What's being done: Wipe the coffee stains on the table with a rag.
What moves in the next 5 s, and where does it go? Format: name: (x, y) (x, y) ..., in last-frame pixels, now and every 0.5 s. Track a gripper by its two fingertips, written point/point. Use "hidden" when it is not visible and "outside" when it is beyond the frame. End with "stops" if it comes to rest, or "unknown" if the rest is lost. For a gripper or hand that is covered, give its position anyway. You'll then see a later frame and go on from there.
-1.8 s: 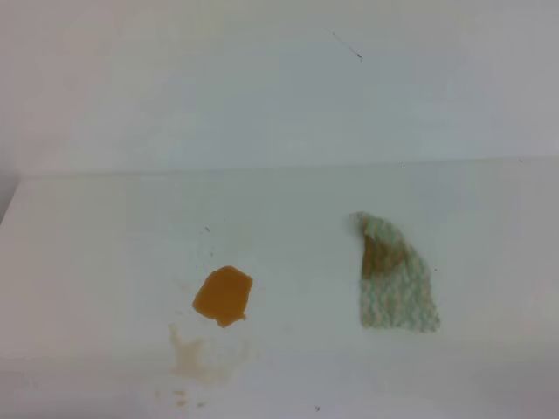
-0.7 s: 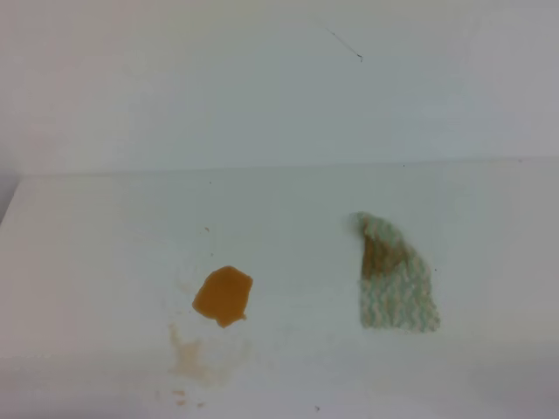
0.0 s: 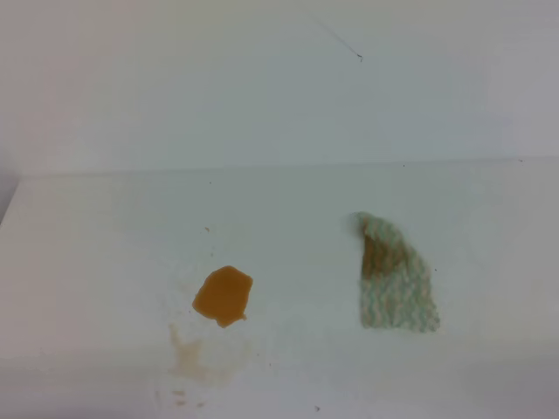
green stained rag: (396, 278) (396, 278) (396, 278) (396, 278) (396, 278) (396, 278) (396, 278) (396, 278) (395, 278) (393, 275) (332, 252)
black robot gripper: outside outside outside outside outside (505, 203)/(504, 218) (440, 193)/(439, 210) (407, 229)/(395, 259) (398, 257)/(393, 285) (378, 270)/(376, 286) (311, 241)/(314, 251)

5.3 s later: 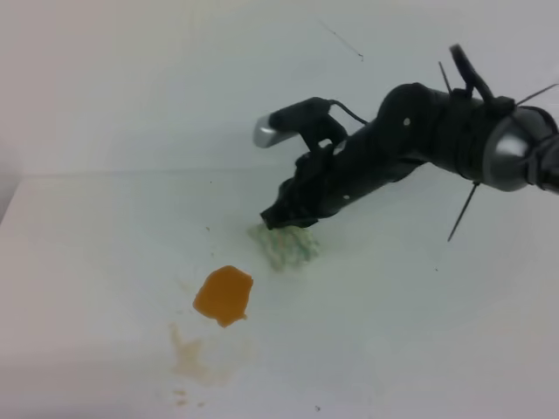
green stained rag: (286, 236) (227, 274) (237, 281) (238, 282) (237, 283) (242, 273) (275, 222) (391, 233) (392, 269) (388, 282) (388, 282)
black robot gripper: (263, 215)/(267, 225) (205, 268)/(212, 279) (224, 294)/(231, 302) (231, 294)/(237, 303) (235, 289)/(240, 298) (243, 274)/(248, 283) (269, 222)/(276, 231) (380, 222)/(385, 232) (383, 275)/(387, 288) (369, 234)/(367, 248) (431, 125)/(422, 142)

